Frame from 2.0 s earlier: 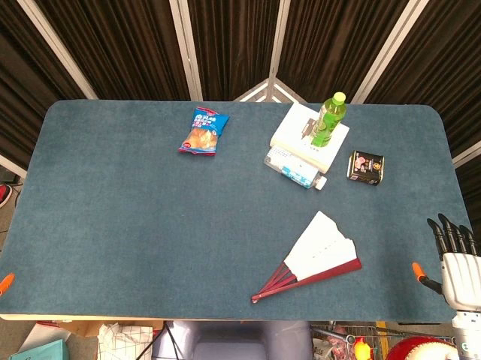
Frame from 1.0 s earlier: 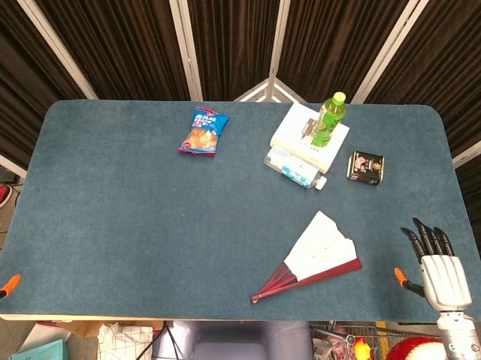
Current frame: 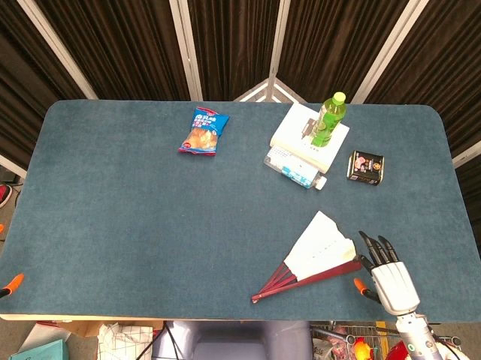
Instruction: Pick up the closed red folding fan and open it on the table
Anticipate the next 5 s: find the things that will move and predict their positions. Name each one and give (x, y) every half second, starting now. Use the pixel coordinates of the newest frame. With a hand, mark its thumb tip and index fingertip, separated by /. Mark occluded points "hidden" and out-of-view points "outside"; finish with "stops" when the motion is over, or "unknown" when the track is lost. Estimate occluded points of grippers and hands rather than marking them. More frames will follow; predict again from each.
red and white folding fan: (314, 256) (314, 256) (314, 256) (314, 256) (315, 255) (323, 251) (332, 245) (322, 228) (278, 200) (240, 204) (234, 205)
left robot hand: (23, 274)/(2, 226) (22, 274)/(2, 225) (22, 273)/(3, 225) (23, 273)/(4, 224) (24, 273)/(5, 224) (24, 273)/(6, 224) (34, 272)/(19, 223) (57, 268)/(51, 219) (96, 253)/(95, 206) (142, 242)/(141, 195) (179, 232)/(176, 188)
right robot hand: (356, 279)/(356, 258) (339, 283)/(337, 265) (327, 284)/(322, 268) (319, 282)/(316, 269) (317, 280)/(315, 269) (320, 273)/(320, 263) (324, 260)/(325, 251) (315, 234)/(318, 227) (273, 205)/(275, 198) (236, 210)/(238, 202) (229, 217)/(231, 209)

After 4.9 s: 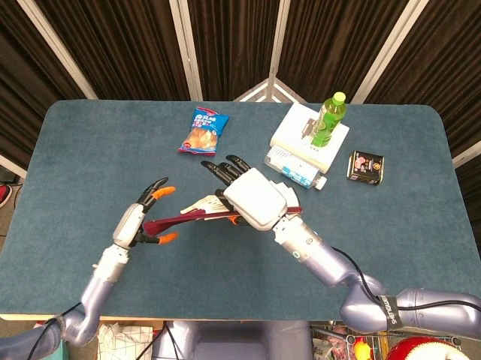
red and white folding fan: (234, 205) (233, 205) (231, 206) (233, 203) (245, 189) (246, 178) (244, 159) (244, 160) (240, 167) (227, 175) (222, 181)
left robot hand: (177, 234)/(175, 188) (184, 225)/(182, 188) (193, 220)/(192, 191) (196, 216)/(195, 199) (177, 207)/(179, 196) (166, 198)/(163, 189) (150, 196)/(147, 191) (148, 196)/(144, 192) (148, 195)/(145, 191) (149, 197)/(147, 194) (144, 200)/(144, 188)
right robot hand: (229, 217)/(231, 209) (230, 216)/(232, 208) (229, 216)/(231, 208) (233, 213)/(236, 205) (253, 202)/(256, 194) (273, 194)/(275, 184) (296, 188)/(298, 178) (306, 191)/(308, 181) (313, 196)/(302, 162) (335, 190)/(323, 155) (357, 183)/(349, 146)

